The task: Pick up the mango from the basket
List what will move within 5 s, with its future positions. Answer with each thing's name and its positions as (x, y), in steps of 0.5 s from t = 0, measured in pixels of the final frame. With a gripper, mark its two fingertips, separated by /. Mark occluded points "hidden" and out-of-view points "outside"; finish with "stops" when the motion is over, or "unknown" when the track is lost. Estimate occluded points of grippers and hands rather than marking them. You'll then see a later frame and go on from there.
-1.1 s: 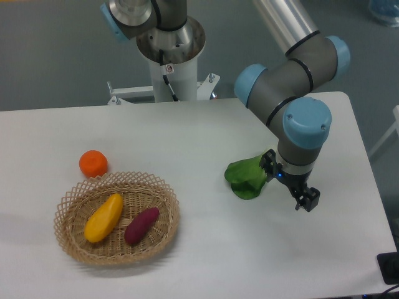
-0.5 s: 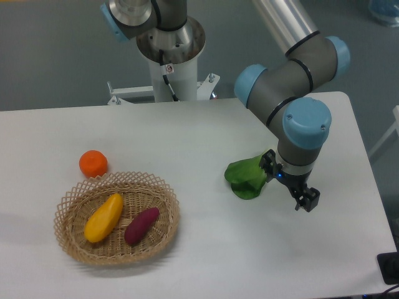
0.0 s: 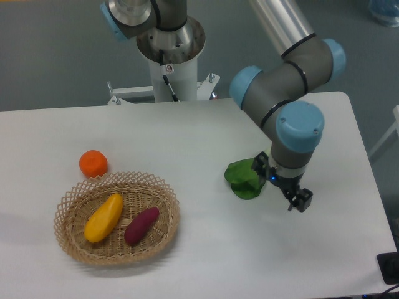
yellow mango: (104, 217) (104, 217) (104, 217) (104, 217) (104, 217) (104, 217) (104, 217) (104, 218) (102, 219) (98, 220) (111, 225)
gripper: (295, 205)/(267, 181) (259, 219)/(231, 196) (208, 228)/(179, 206) (165, 223)/(137, 200) (129, 228)/(100, 207) (116, 235)/(86, 217) (114, 231)/(85, 214) (119, 231)/(90, 215) (109, 229)/(96, 222) (96, 227)/(89, 223) (111, 233)/(104, 230)

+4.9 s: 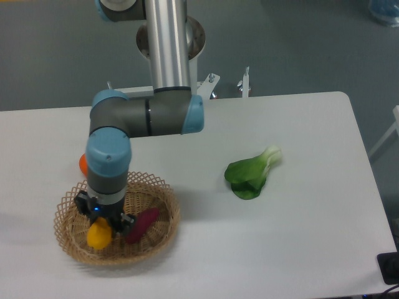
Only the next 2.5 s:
yellow mango: (104, 224) (137, 229) (171, 219) (209, 207) (233, 197) (247, 192)
gripper: (106, 231)/(98, 228) (138, 235)/(129, 232) (173, 226)/(164, 222) (211, 214)/(202, 210) (240, 204)/(231, 200) (256, 197)/(248, 192)

